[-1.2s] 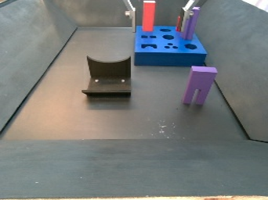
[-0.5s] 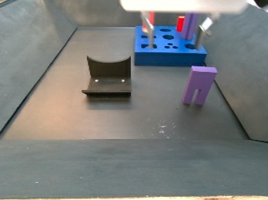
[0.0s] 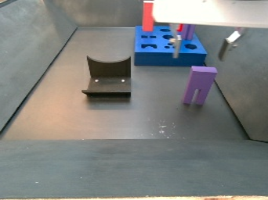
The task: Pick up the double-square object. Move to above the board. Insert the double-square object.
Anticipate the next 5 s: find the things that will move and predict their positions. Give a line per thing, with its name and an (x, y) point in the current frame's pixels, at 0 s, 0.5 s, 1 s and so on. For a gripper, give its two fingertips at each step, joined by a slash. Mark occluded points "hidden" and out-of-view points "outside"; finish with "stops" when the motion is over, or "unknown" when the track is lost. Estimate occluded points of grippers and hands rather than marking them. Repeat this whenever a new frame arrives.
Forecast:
purple double-square block: (199, 84) (199, 84) (200, 84) (201, 84) (204, 85) (209, 85) (211, 84) (208, 70) (213, 53) (219, 36) (227, 13)
gripper: (180, 56)/(219, 58) (192, 69)/(228, 71) (192, 73)/(227, 75) (192, 78)/(227, 80) (199, 80)/(221, 81) (203, 79)/(219, 80) (204, 79)/(220, 80) (201, 64)/(218, 65) (205, 46)/(223, 48) (212, 25)/(232, 27) outside

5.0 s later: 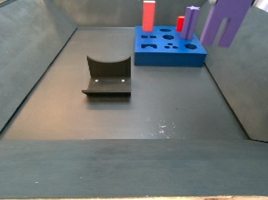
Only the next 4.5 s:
purple double-square block: (227, 13) (205, 1) (184, 0) hidden hidden hidden (147, 3) (145, 12) (146, 21) (149, 22)
gripper: outside outside outside outside outside outside outside (139, 7)/(150, 8) (140, 16)/(151, 16) (145, 16)/(155, 16)

